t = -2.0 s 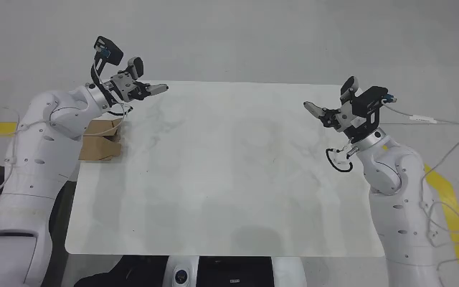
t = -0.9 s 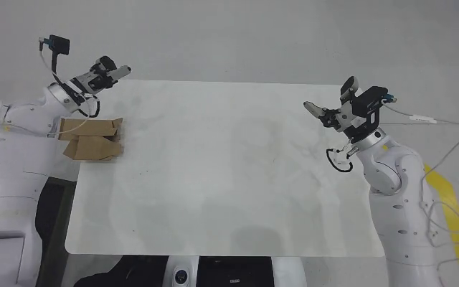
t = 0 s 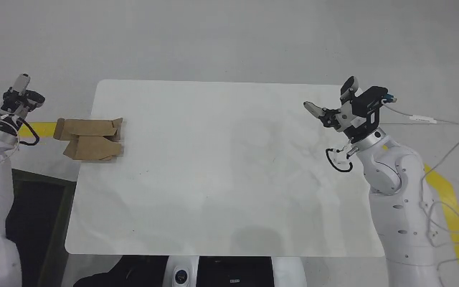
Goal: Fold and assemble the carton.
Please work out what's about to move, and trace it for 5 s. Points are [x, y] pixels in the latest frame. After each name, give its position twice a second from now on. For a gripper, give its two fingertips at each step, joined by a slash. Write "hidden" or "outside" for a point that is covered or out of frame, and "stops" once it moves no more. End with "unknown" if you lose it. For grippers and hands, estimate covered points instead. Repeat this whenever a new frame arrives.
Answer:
brown cardboard carton: [90, 139] [90, 139] [91, 139] [89, 136] [79, 121] [71, 93] [101, 72] [156, 84] [191, 103] [207, 114] [216, 125]
robot's left gripper: [36, 93]/[25, 75] [30, 125]/[25, 99] [62, 142]/[58, 115] [78, 136]/[72, 114] [67, 111]/[66, 111] [49, 75]/[49, 74] [87, 42]/[86, 42] [152, 52]/[152, 52] [199, 70]/[199, 70] [226, 84]/[227, 84] [240, 102]/[240, 102]
robot's right gripper: [303, 106]/[343, 78] [303, 106]/[343, 78] [303, 106]/[343, 78] [303, 106]/[343, 78] [303, 106]/[343, 78] [303, 106]/[343, 78] [303, 106]/[343, 78] [303, 106]/[343, 78] [303, 105]/[343, 78] [278, 125]/[299, 100] [255, 140]/[257, 118]

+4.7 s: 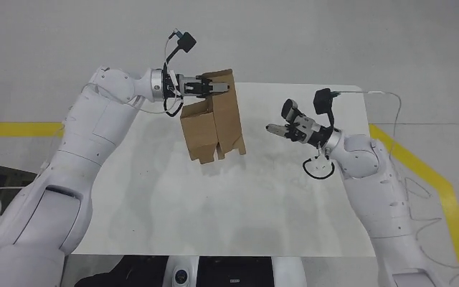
brown cardboard carton: [213, 118] [218, 130] [224, 141] [230, 145] [242, 135] [257, 118] [256, 117] [255, 116] [244, 108] [237, 135] [235, 160]
robot's left gripper: [230, 87]/[230, 87] [248, 113]/[248, 113] [250, 119]/[250, 120] [250, 118]/[251, 121] [222, 90]/[222, 100] [218, 107]/[220, 120] [221, 114]/[223, 121] [230, 119]/[230, 119] [221, 111]/[221, 111] [214, 131]/[214, 131] [215, 156]/[215, 156]
robot's right gripper: [267, 129]/[280, 105] [250, 147]/[248, 125] [234, 150]/[232, 136] [232, 142]/[232, 142] [246, 130]/[246, 130] [263, 109]/[263, 109] [260, 109]/[260, 109] [260, 109]/[260, 109] [276, 112]/[272, 103] [287, 138]/[281, 134] [279, 148]/[270, 142]

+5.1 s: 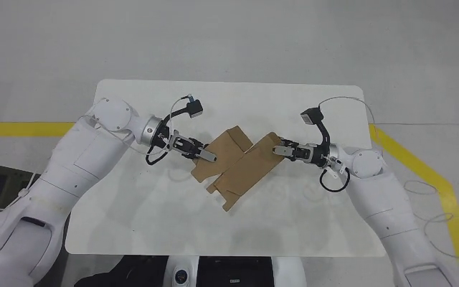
brown cardboard carton: [235, 165] [234, 163] [233, 162] [234, 151] [236, 139] [239, 125] [237, 124] [234, 124] stops
robot's left gripper: [216, 159]/[216, 159] [215, 158]/[215, 158] [213, 156]/[213, 156] [213, 155]/[214, 155] [198, 129]/[201, 124] [205, 127]/[207, 121] [202, 126]/[200, 117] [204, 119]/[204, 106] [206, 120]/[209, 109] [208, 121]/[210, 116] [209, 117]/[209, 117]
robot's right gripper: [275, 150]/[267, 144] [264, 151]/[260, 148] [258, 153]/[256, 152] [257, 151]/[257, 151] [262, 137]/[262, 137] [258, 125]/[258, 125] [256, 125]/[256, 125] stops

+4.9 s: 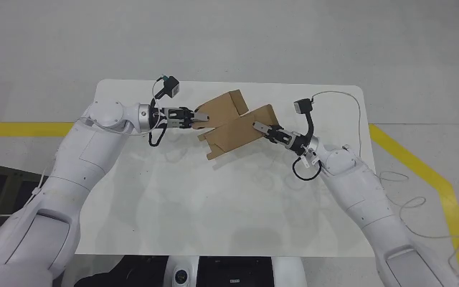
brown cardboard carton: [233, 123] [226, 130] [225, 138] [226, 145] [226, 145] [228, 145] [230, 145] [232, 144] [231, 141] [227, 139] [222, 141]
robot's left gripper: [209, 118]/[209, 118] [208, 115]/[208, 115] [213, 136]/[213, 136] [214, 141]/[214, 142] [214, 141]/[214, 141] [214, 142]/[214, 142] [214, 142]/[214, 143] [214, 143]/[214, 144] [207, 138]/[204, 139] [208, 140]/[197, 136] [211, 139]/[204, 140]
robot's right gripper: [253, 124]/[253, 123] [277, 123]/[278, 115] [254, 148]/[249, 135] [243, 138]/[243, 135] [237, 138]/[237, 135] [228, 139]/[227, 137] [225, 141]/[225, 140] [225, 140]/[225, 140] [225, 137]/[225, 137] [219, 135]/[219, 135] [212, 137]/[212, 137]

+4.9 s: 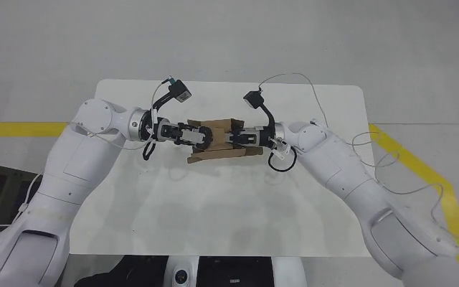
brown cardboard carton: [220, 141] [227, 140] [232, 143] [228, 156] [227, 159] [234, 144] [237, 128] [234, 118] [234, 115] [239, 113] [247, 126]
robot's left gripper: [210, 139]/[203, 139] [209, 134]/[203, 137] [208, 135]/[209, 142] [211, 136]/[212, 143] [213, 140]/[215, 149] [208, 129]/[209, 137] [212, 135]/[211, 143] [214, 141]/[213, 149] [213, 138]/[212, 146] [212, 135]/[209, 145] [194, 121]/[199, 132]
robot's right gripper: [213, 137]/[213, 137] [218, 130]/[218, 130] [225, 141]/[225, 141] [221, 156]/[221, 156] [217, 161]/[217, 161] [229, 142]/[229, 142] [230, 124]/[230, 124] [229, 113]/[229, 113] [222, 115]/[222, 115] [234, 108]/[234, 108] [246, 125]/[246, 125]

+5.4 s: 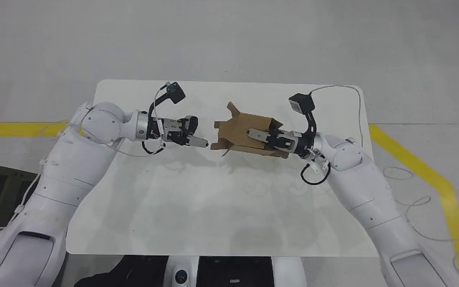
brown cardboard carton: [249, 133] [242, 134] [236, 136] [232, 139] [230, 140] [237, 132] [244, 124] [241, 127] [235, 133] stops
robot's left gripper: [197, 125]/[207, 145] [200, 125]/[211, 146] [203, 124]/[214, 145] [203, 123]/[214, 143] [205, 123]/[215, 143] [201, 121]/[212, 141] [208, 134]/[217, 156] [202, 126]/[213, 146] [205, 126]/[215, 147] [207, 127]/[217, 148] [202, 119]/[213, 138]
robot's right gripper: [247, 132]/[247, 132] [240, 132]/[240, 132] [232, 137]/[232, 137] [227, 144]/[227, 144] [225, 144]/[225, 144] [237, 130]/[237, 130] [240, 122]/[240, 122] [233, 135]/[233, 134] [228, 140]/[228, 139] [225, 139]/[225, 139] [232, 137]/[232, 136]

